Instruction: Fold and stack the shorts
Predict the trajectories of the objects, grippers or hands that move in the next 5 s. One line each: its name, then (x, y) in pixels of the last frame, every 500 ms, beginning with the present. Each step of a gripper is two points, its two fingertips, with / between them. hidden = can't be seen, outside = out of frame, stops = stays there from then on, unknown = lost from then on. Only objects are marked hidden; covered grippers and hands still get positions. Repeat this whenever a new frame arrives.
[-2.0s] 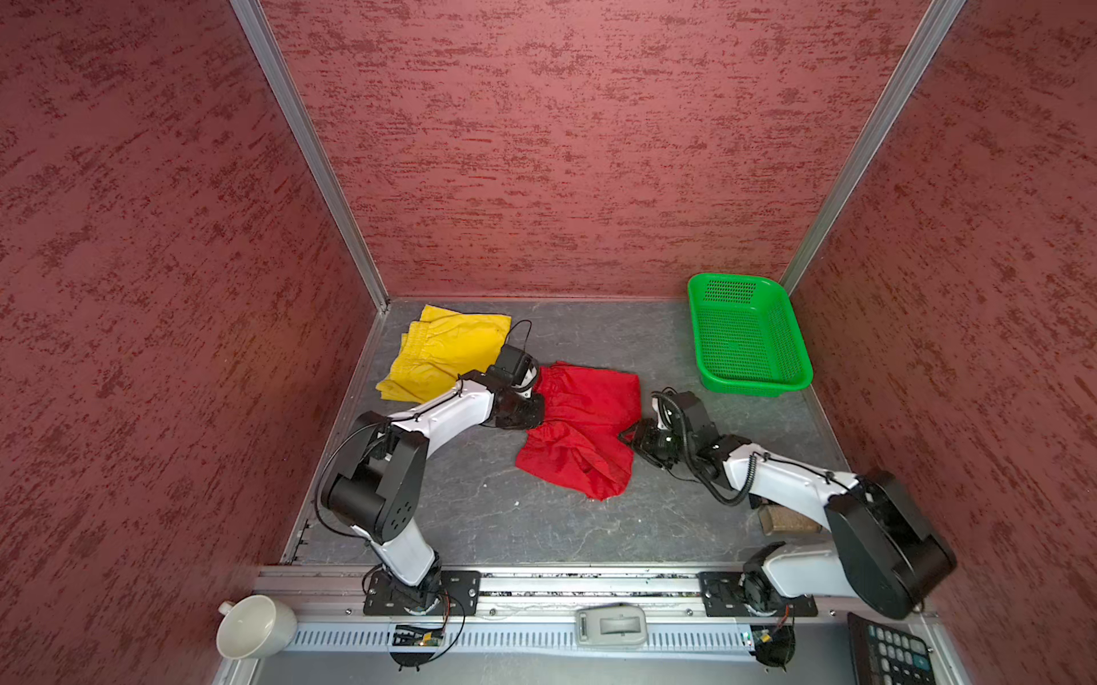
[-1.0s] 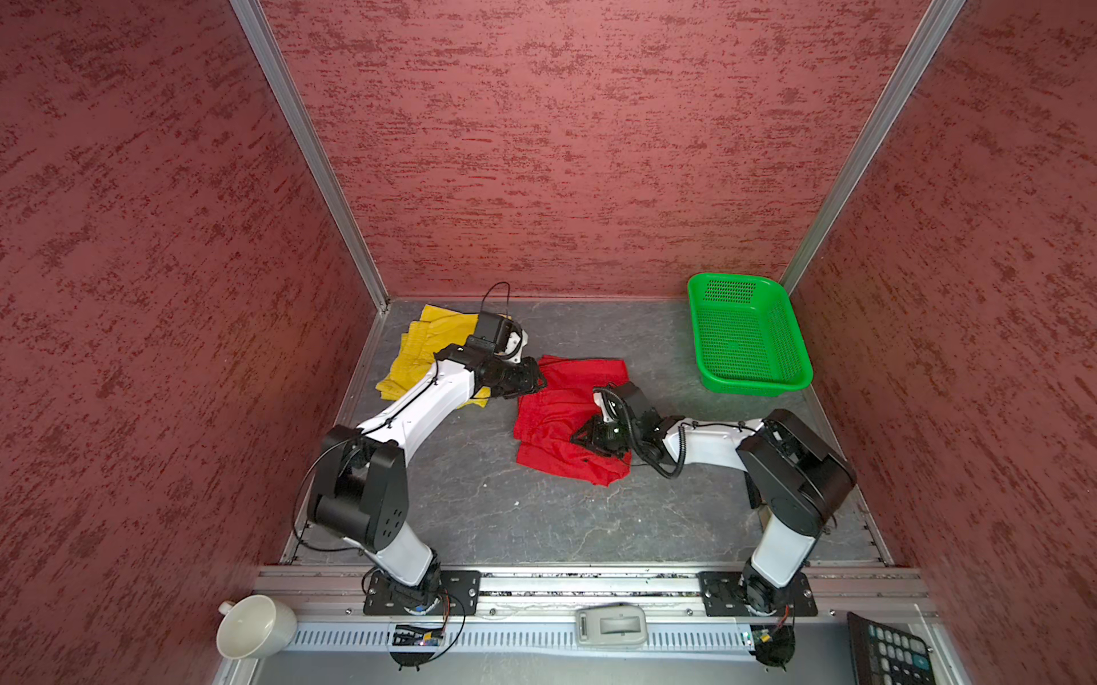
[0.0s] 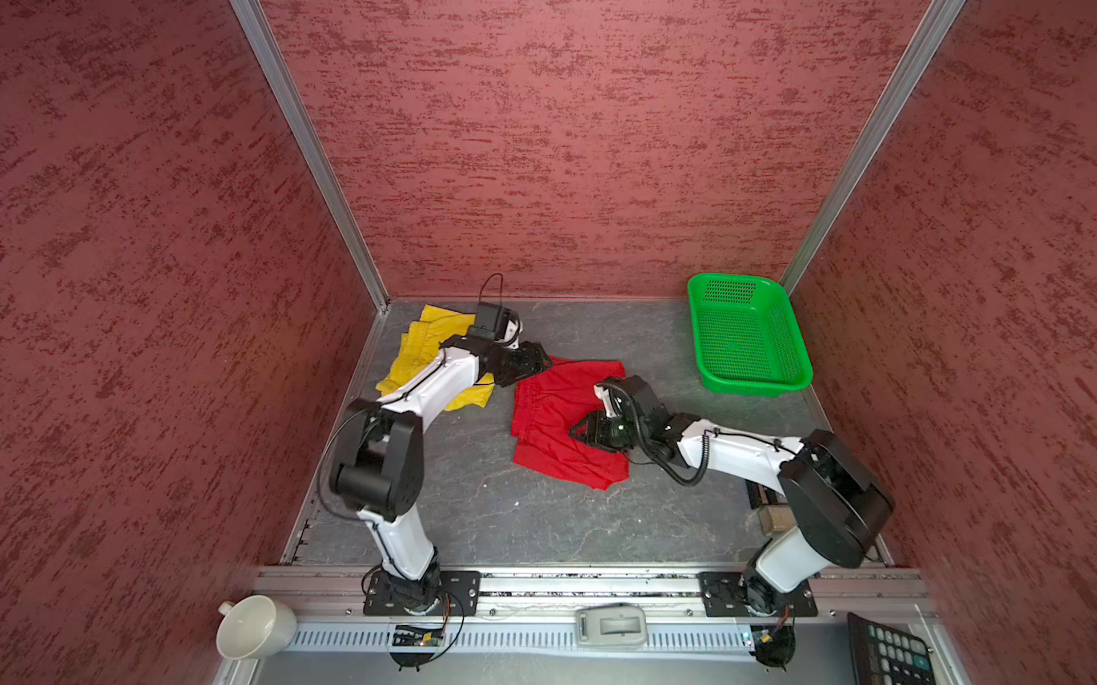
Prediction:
red shorts: (571, 421) (571, 421) (572, 421) (576, 421) (576, 418) (570, 409) (564, 401) (560, 396) (560, 397) (563, 396) (571, 392)
robot's left gripper: (527, 374)/(551, 365) (496, 429)/(517, 409) (520, 418)/(539, 399) (546, 421)/(558, 412) (547, 395)/(549, 395) (532, 385)/(534, 384) (520, 395)/(540, 391) (491, 412)/(515, 394) (511, 432)/(529, 409) (524, 420)/(538, 401) (534, 396)/(536, 394)
robot's right gripper: (570, 432)/(580, 436) (577, 428)/(585, 431) (582, 438)/(589, 440) (582, 437)/(588, 439) (599, 434)/(609, 438) (610, 427)/(621, 432) (590, 402)/(601, 407) (585, 411)/(595, 416) (588, 415)/(596, 419) stops

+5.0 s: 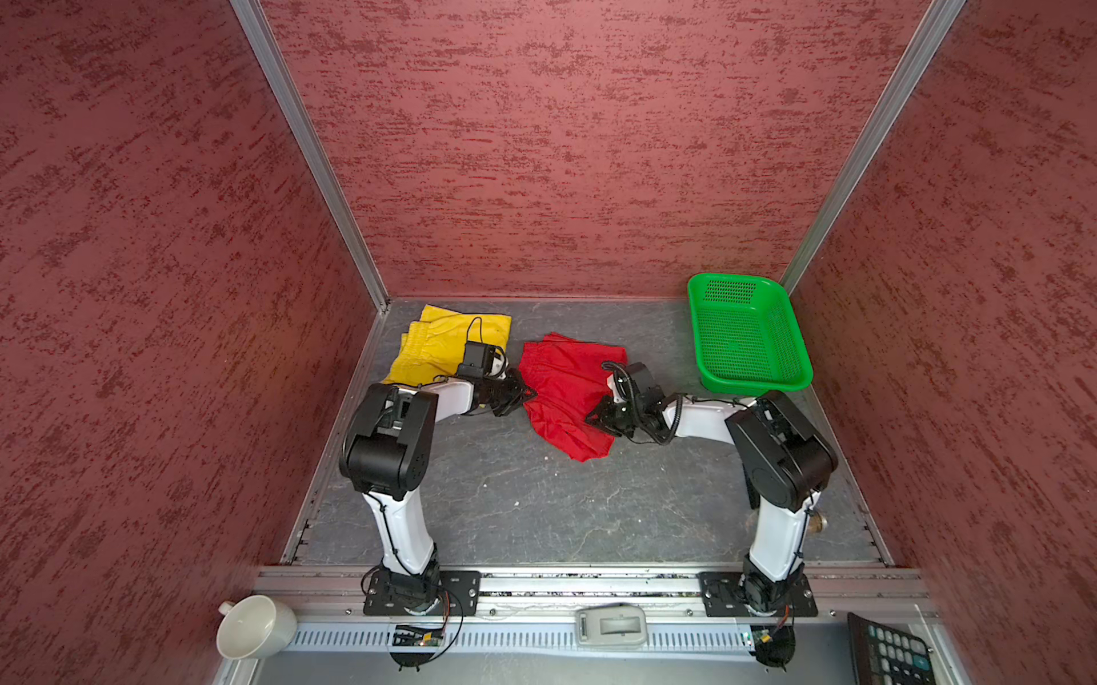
red shorts: (571, 392) (562, 370) (535, 351) (502, 341) (484, 331) (466, 347) (466, 350) (466, 353) (463, 356) stops
yellow shorts: (442, 353) (446, 356) (446, 356) (443, 360) (440, 362) (437, 363) (437, 365) (437, 366) (425, 370) stops
robot's left gripper: (534, 396)/(536, 394) (527, 356)/(530, 356) (503, 329)/(505, 330) (474, 320)/(477, 320) (455, 311)/(458, 311) (406, 346)/(431, 336) (408, 315)/(432, 306) (430, 380)/(459, 366) (411, 356)/(455, 346) (425, 403)/(465, 399) (422, 385)/(462, 380)
robot's right gripper: (586, 420)/(592, 424) (593, 415)/(605, 422) (600, 424)/(613, 431) (600, 425)/(613, 431) (601, 425)/(613, 431) (601, 426)/(614, 433) (599, 414)/(612, 420) (606, 407)/(620, 414) (665, 363)/(700, 375) (708, 395)/(750, 400) (711, 389)/(753, 394)

